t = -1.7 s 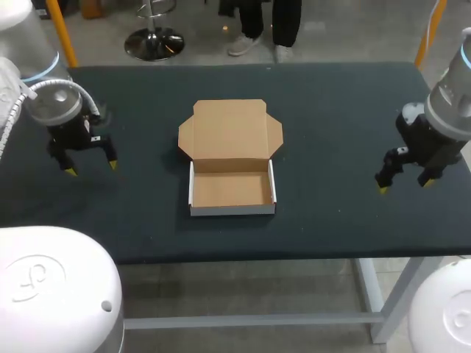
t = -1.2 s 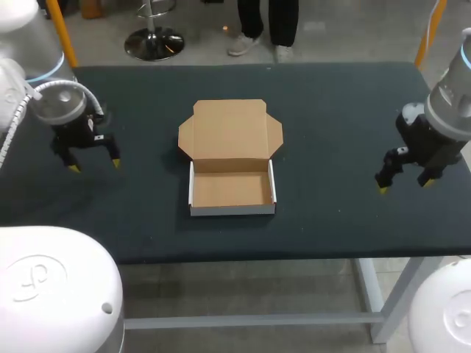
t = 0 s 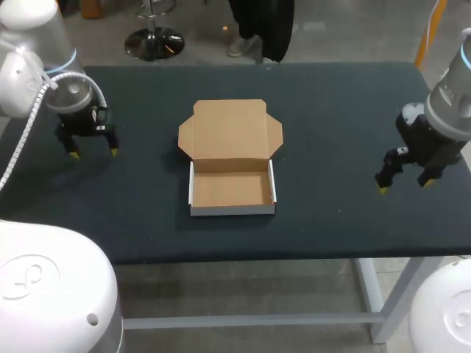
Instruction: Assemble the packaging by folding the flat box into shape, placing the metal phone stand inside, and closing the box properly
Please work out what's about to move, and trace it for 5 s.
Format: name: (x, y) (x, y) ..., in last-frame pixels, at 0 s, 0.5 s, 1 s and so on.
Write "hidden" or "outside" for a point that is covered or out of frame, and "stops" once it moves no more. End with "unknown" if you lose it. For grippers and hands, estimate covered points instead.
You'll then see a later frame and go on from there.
robot's left gripper: (95, 151) (92, 143) (90, 136) (92, 130) (91, 126) (93, 122) (94, 117) (94, 113) (94, 112) stops

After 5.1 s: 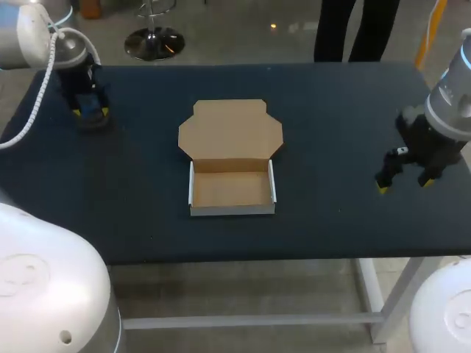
dark metal phone stand: (91, 110) (93, 118) (95, 126) (97, 134) (95, 137) (104, 142) (132, 148) (165, 158) (197, 169) (218, 178) (228, 182)
robot's left gripper: (91, 110) (94, 117) (97, 126) (98, 132) (96, 135) (105, 140) (135, 147) (166, 155) (198, 165) (219, 173) (230, 177)
robot's right gripper: (405, 184) (391, 168) (377, 167) (360, 175) (347, 179) stops

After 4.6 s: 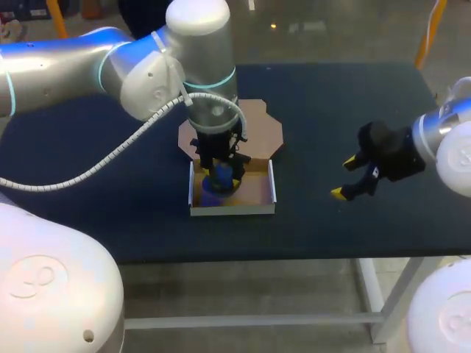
cardboard box: (231, 159) (231, 159) (231, 159) (231, 158) (231, 158) (231, 158) (231, 158) (231, 158) (231, 162) (232, 167) (232, 172)
dark metal phone stand: (222, 179) (228, 182) (230, 184) (230, 186) (230, 186) (230, 186) (230, 186) (230, 187) (231, 191) (231, 196) (231, 201)
robot's left gripper: (223, 174) (230, 177) (231, 180) (230, 181) (229, 180) (228, 180) (229, 182) (232, 192) (232, 203) (234, 215) (234, 222)

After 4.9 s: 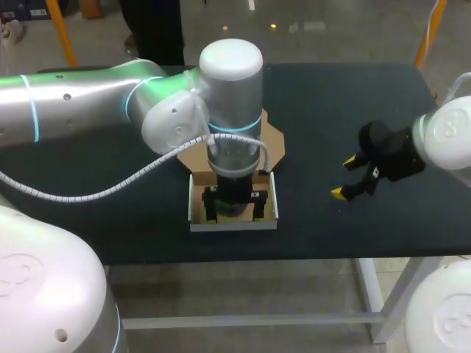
robot's left gripper: (234, 220) (232, 224) (237, 216) (219, 196) (199, 178) (185, 165) (182, 160) (178, 157) (166, 150) (158, 147) (158, 144)
robot's right gripper: (345, 178) (345, 178) (345, 178) (345, 178) (345, 178) (345, 178) (345, 178) (342, 177) (334, 163) (324, 155) (313, 146)

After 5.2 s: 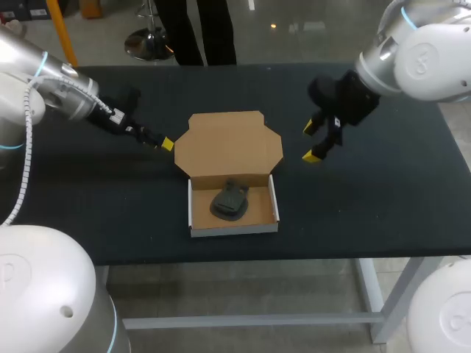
robot's left gripper: (159, 143) (166, 142) (175, 143) (184, 144) (188, 144) (189, 145) stops
robot's right gripper: (310, 142) (301, 135) (298, 130) (297, 128) (297, 126) (296, 126) stops

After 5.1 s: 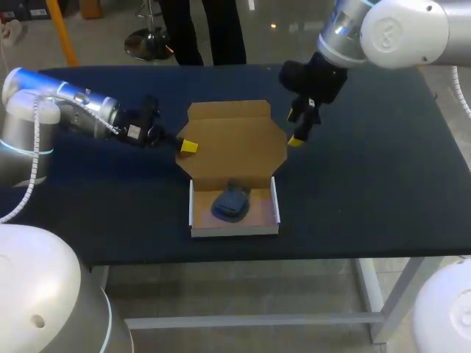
robot's right gripper: (294, 128) (293, 126) (293, 117) (288, 113) (286, 111) (284, 108) (282, 106) (282, 105) (276, 96) (257, 91) (241, 100)

